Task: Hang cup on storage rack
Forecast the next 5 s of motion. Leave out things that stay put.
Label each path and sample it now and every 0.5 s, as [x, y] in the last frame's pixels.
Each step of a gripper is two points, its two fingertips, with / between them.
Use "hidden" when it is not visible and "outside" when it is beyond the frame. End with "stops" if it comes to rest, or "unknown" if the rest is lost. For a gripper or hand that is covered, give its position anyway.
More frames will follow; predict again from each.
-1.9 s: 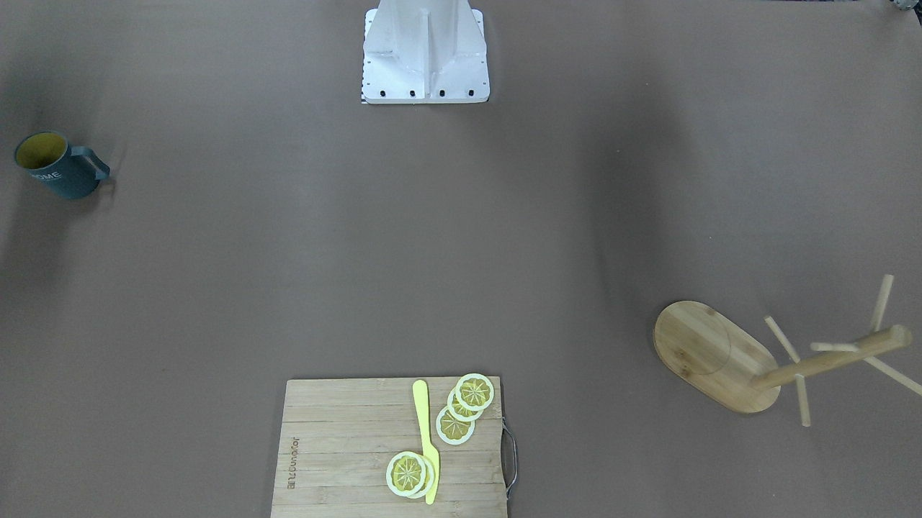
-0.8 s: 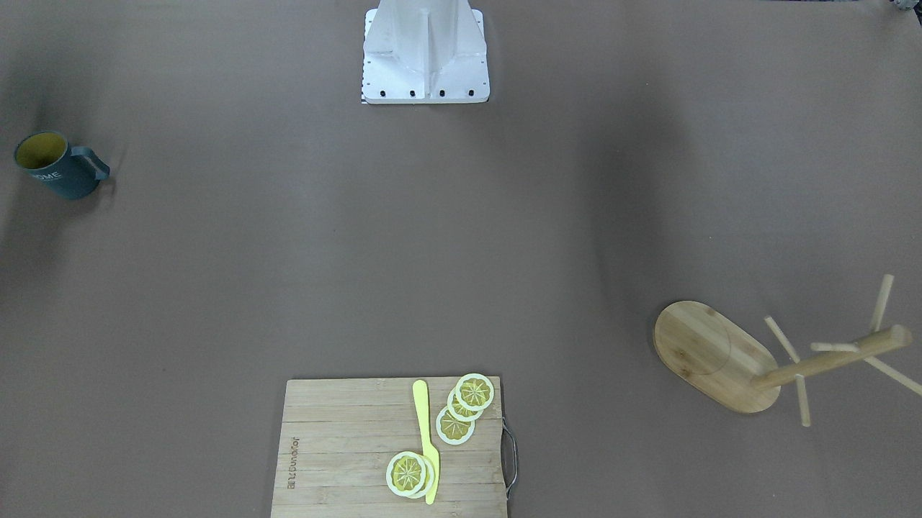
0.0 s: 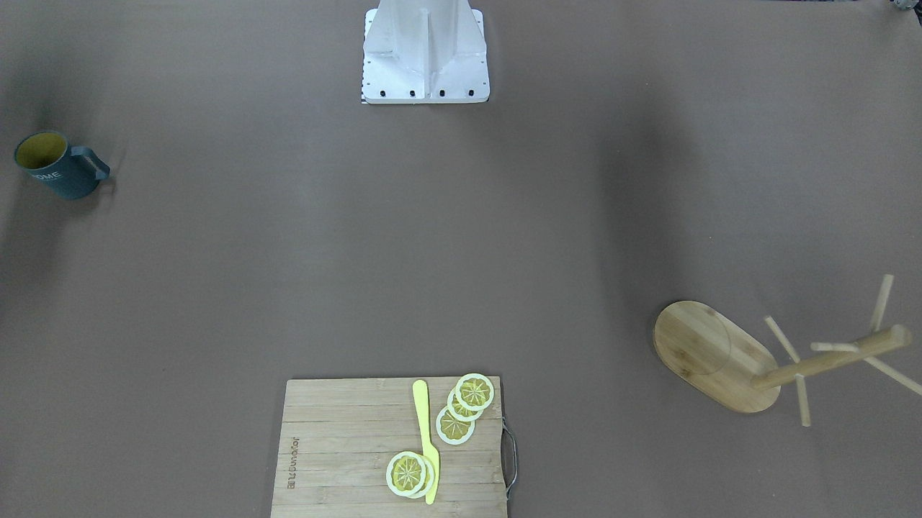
blue mug: [60, 165] [60, 165] [60, 165] [60, 165] [60, 165] [61, 166] [63, 177] [66, 188] [135, 208] [214, 228] [294, 245]
robot's right gripper: outside outside outside [16, 137]/outside [32, 152]/outside [38, 162]/[8, 169] [28, 167]/[25, 167] [28, 184]/[26, 185] [54, 227]/[51, 228] [139, 250]/[136, 250] [266, 236]/[263, 236]

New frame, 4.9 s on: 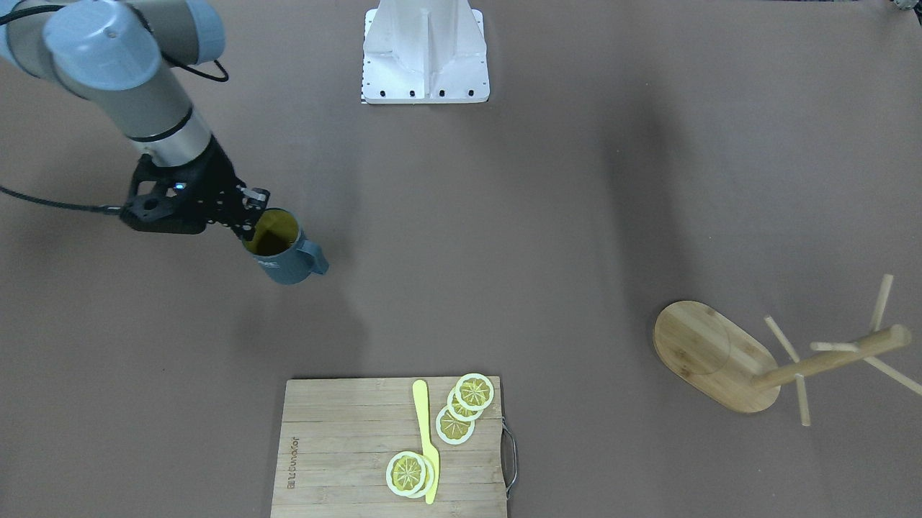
blue mug: [284, 246] [366, 235] [423, 228] [435, 228] [445, 229] stops
robot's left gripper: outside outside outside outside outside outside outside/[879, 114] [840, 172]/[792, 135] [731, 216]/[687, 178] [640, 256]/[599, 219] [569, 267]/[530, 230]
robot's right gripper: [252, 239]/[250, 239] [347, 216]/[344, 215] [415, 211]/[414, 211] [434, 213]/[424, 210] [432, 217]/[387, 205] [318, 255]/[257, 247] [155, 287]/[83, 287] [3, 278]/outside outside outside outside

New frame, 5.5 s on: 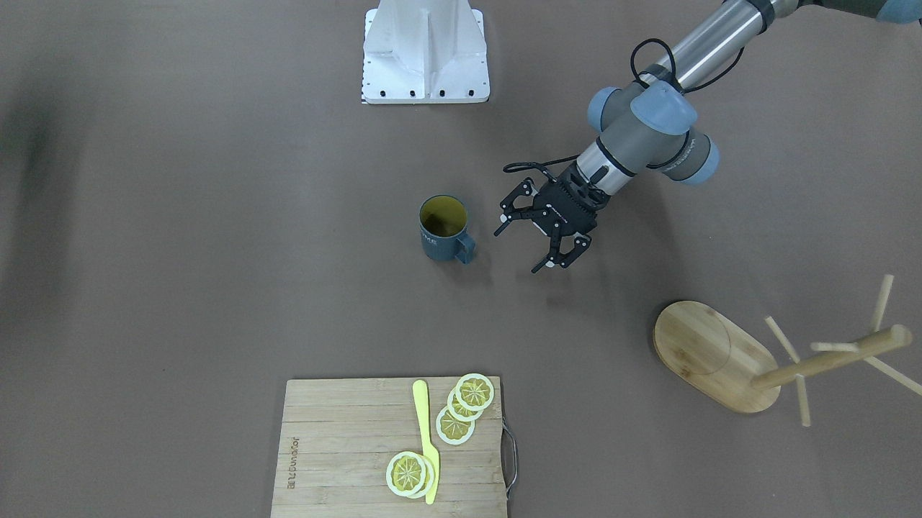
blue mug: [445, 229] [445, 229] [443, 229] [436, 228] [429, 227] [424, 224] [420, 220] [418, 215] [418, 211] [418, 206] [429, 219]
robot's left gripper: [533, 269]/[498, 235] [507, 262]/[479, 235] [491, 263]/[467, 240] [477, 261]/[456, 241] [473, 263]/[451, 242] [466, 255]/[444, 232] [453, 243]/[439, 228] [452, 244]/[439, 230] [448, 243]/[439, 233] [441, 234]/[440, 233] [458, 253]/[456, 251]

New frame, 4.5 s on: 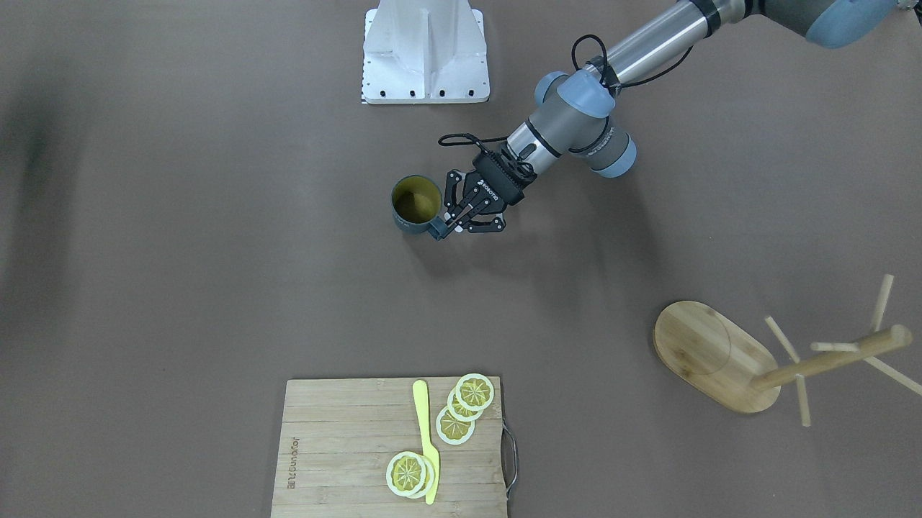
blue mug: [418, 206] [429, 220] [441, 233] [452, 247] [495, 264] [576, 296] [662, 330] [739, 359] [762, 351] [785, 343] [800, 345]
robot's left gripper: [442, 234]/[440, 233] [459, 254]/[457, 253] [471, 264]/[469, 263] [476, 263]/[475, 262] [495, 268]/[495, 268] [570, 298]/[572, 299] [643, 336]/[646, 337] [685, 337]/[688, 338] [711, 331]/[714, 332] [729, 323]/[733, 324] [744, 327]/[748, 328]

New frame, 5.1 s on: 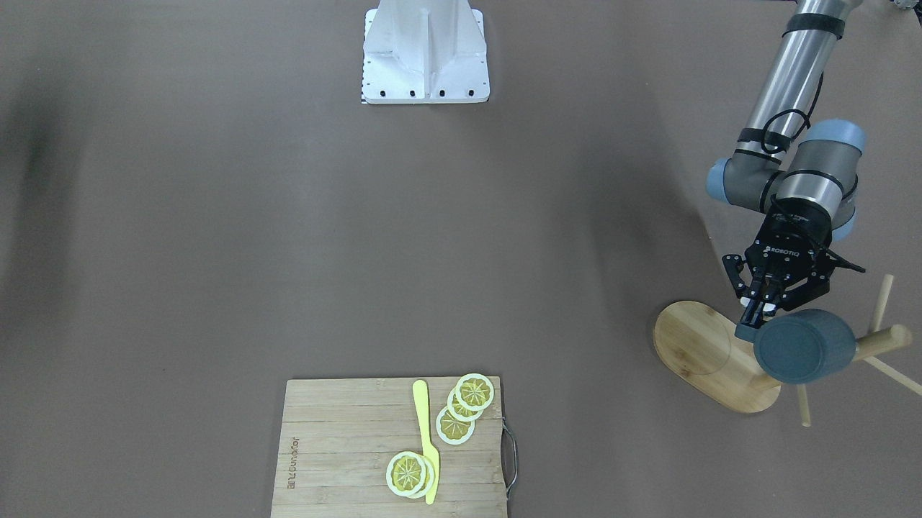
blue mug: [802, 345] [804, 347] [806, 349] [809, 359] [812, 366] [809, 363] stops
robot's left gripper: [746, 328]/[749, 329] [748, 330]/[751, 330] [748, 330]/[752, 331] [738, 326]/[762, 333] [720, 310]/[789, 329] [718, 292]/[791, 310] [716, 261]/[793, 273] [707, 257]/[774, 247] [691, 264]/[716, 229] [703, 274]/[688, 233] [727, 285]/[683, 251]

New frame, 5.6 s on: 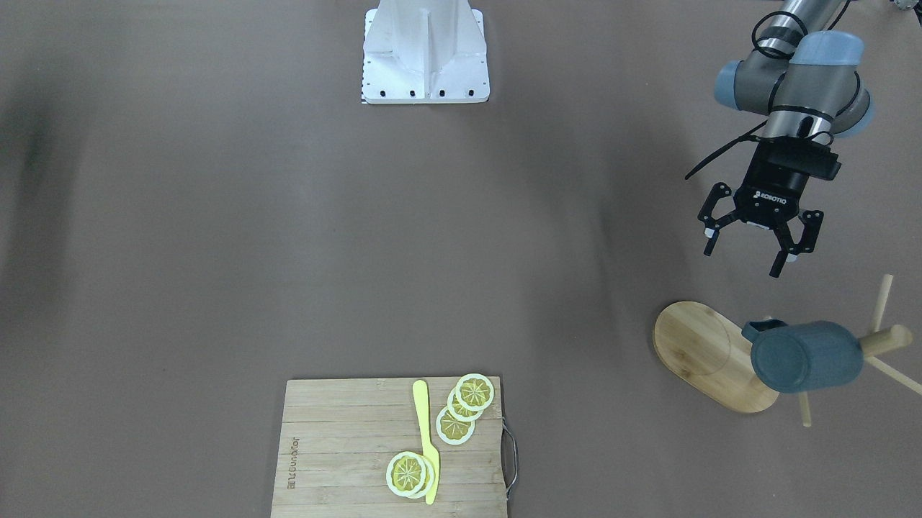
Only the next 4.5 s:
robot's left gripper: [770, 277]/[709, 257] [809, 283]/[743, 269] [875, 281]/[804, 266] outside/[854, 255] outside/[897, 239] outside outside outside stops

